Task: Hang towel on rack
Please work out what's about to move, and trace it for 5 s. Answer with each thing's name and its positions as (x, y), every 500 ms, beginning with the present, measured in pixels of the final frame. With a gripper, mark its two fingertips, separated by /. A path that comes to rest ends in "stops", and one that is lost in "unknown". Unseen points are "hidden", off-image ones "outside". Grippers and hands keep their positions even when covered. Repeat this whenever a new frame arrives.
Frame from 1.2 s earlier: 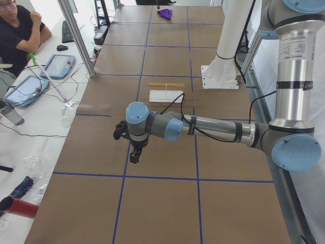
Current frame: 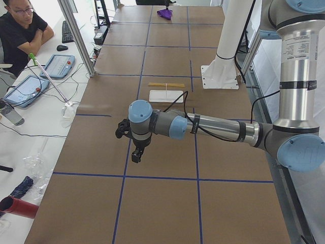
purple towel: (165, 14) (165, 14) (165, 14) (165, 14) (164, 14) (163, 14) (162, 15) (161, 20) (159, 25) (159, 31) (161, 37)
robot's left gripper: (138, 161)/(147, 146) (140, 158)/(148, 142) (140, 158)/(148, 143) (140, 159)/(148, 143) (139, 159)/(147, 143) (139, 157)/(147, 142) (138, 157)/(147, 142) (137, 155)/(146, 140) (133, 146)/(142, 132) (132, 120)/(137, 106) (141, 87)/(140, 73)
robot's right gripper: (167, 12)/(166, 8) (166, 13)/(165, 8) (162, 10)/(162, 6) (165, 12)/(165, 9) (166, 15)/(166, 11) (166, 15)/(166, 13) (162, 12)/(162, 12) (159, 9)/(159, 9) (160, 14)/(161, 14) (161, 26)/(161, 26) (164, 36)/(165, 36)

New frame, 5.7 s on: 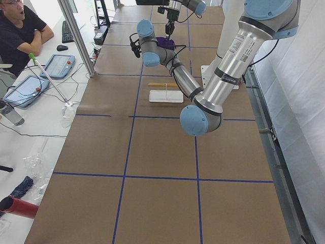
robot's left gripper: (156, 60)/(150, 48) (161, 58)/(154, 48) (164, 59)/(156, 50) (163, 59)/(156, 51) (162, 59)/(155, 52) (161, 59)/(154, 52) (160, 59)/(155, 54) (160, 57)/(157, 53) (161, 56)/(156, 51) (162, 56)/(158, 52) (161, 53)/(160, 53)

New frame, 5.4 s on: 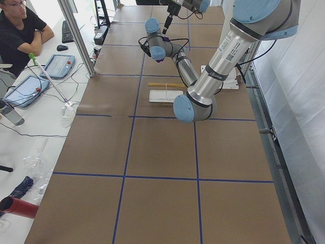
purple towel: (160, 49) (158, 65) (160, 72) (162, 79) (163, 85) (164, 90) stops
robot's left gripper: (160, 54)/(160, 53) (157, 58)/(157, 58) (159, 64)/(159, 64) (163, 74)/(163, 73) (163, 85)/(163, 85) (162, 93)/(162, 93) (161, 98)/(161, 97) (160, 99)/(159, 97) (158, 101)/(154, 91) (140, 113)/(142, 100) (125, 141)/(133, 128)
robot's right gripper: (163, 35)/(163, 36) (165, 31)/(165, 31) (164, 30)/(165, 30) (163, 30)/(164, 30) (161, 30)/(163, 29) (161, 30)/(163, 29) (161, 32)/(163, 30) (160, 31)/(163, 28) (158, 27)/(161, 23) (156, 17)/(157, 12) (157, 5)/(156, 1)

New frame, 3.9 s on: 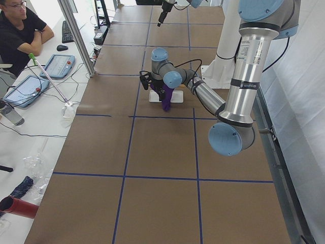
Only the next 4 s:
robot's left gripper: (160, 100)/(156, 92) (144, 109)/(144, 97) (129, 133)/(135, 120) (127, 162)/(136, 147) (137, 166)/(143, 149) (139, 163)/(144, 147) (147, 164)/(150, 147) stops
robot's right gripper: (159, 28)/(162, 25) (156, 19)/(158, 15) (156, 8)/(156, 3) (162, 2)/outside (165, 2)/outside (166, 4)/(166, 1) stops

